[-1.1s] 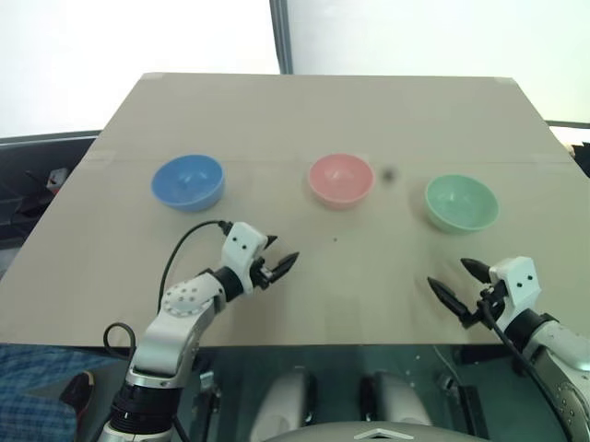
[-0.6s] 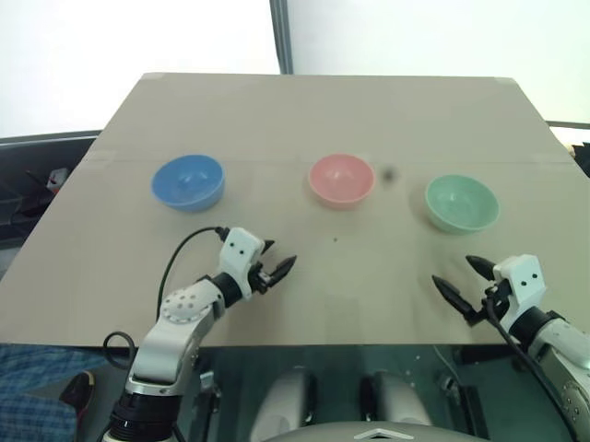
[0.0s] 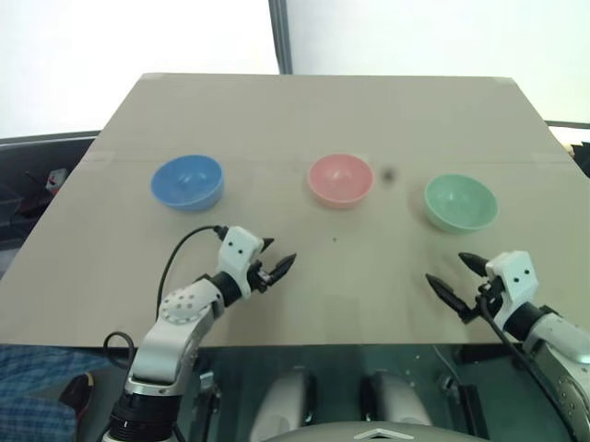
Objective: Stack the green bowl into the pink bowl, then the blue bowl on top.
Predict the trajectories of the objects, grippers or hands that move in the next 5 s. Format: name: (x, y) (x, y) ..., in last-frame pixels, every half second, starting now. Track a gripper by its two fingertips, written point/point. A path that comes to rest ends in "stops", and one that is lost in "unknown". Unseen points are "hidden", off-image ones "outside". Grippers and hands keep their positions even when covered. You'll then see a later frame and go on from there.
pink bowl: (341, 180) (341, 180) (338, 182) (338, 185) (348, 196) (359, 217) (365, 229) (365, 229) (367, 230) (370, 231) (372, 232)
green bowl: (462, 203) (462, 203) (457, 201) (456, 200) hidden hidden (455, 200) (455, 200) (432, 207) (402, 215) (377, 223)
left gripper: (275, 239)/(297, 253) (273, 222)/(293, 239) (264, 227)/(285, 245) (259, 235)/(280, 255) (263, 234)/(284, 254) (269, 232)/(289, 252) (277, 230)/(295, 251) (291, 224)/(308, 247) (288, 224)/(304, 247) (286, 226)/(302, 249) (282, 225)/(299, 247)
right gripper: (458, 253)/(425, 274) (392, 186)/(372, 221) (358, 191)/(346, 220) (342, 195)/(333, 219) (357, 194)/(348, 223) (379, 188)/(372, 229) (423, 183)/(410, 224) (443, 216)/(426, 242) (422, 222)/(412, 242) (396, 228)/(392, 248) (378, 224)/(377, 248)

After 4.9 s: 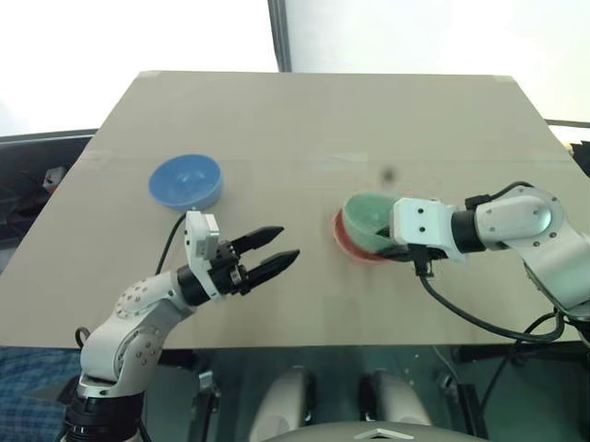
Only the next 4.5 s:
blue bowl: (186, 182) (186, 182) (170, 174) (177, 176) (189, 177) (181, 176) (173, 175) (169, 175) (300, 165) (365, 213)
left gripper: (285, 227)/(301, 250) (272, 214)/(291, 231) (183, 164)/(217, 174) (186, 177)/(206, 185) (196, 185)/(213, 192) (192, 185)/(206, 193) (187, 186)/(199, 194) (184, 186)/(195, 194) (307, 194)/(313, 201) (352, 237)/(347, 252)
right gripper: (375, 233)/(376, 253) (389, 188)/(381, 226) (435, 174)/(421, 204) (440, 172)/(425, 202) (438, 175)/(422, 204) (438, 179)/(422, 208) (438, 183)/(422, 211) (439, 186)/(423, 214) (450, 191)/(437, 221) (464, 192)/(448, 223)

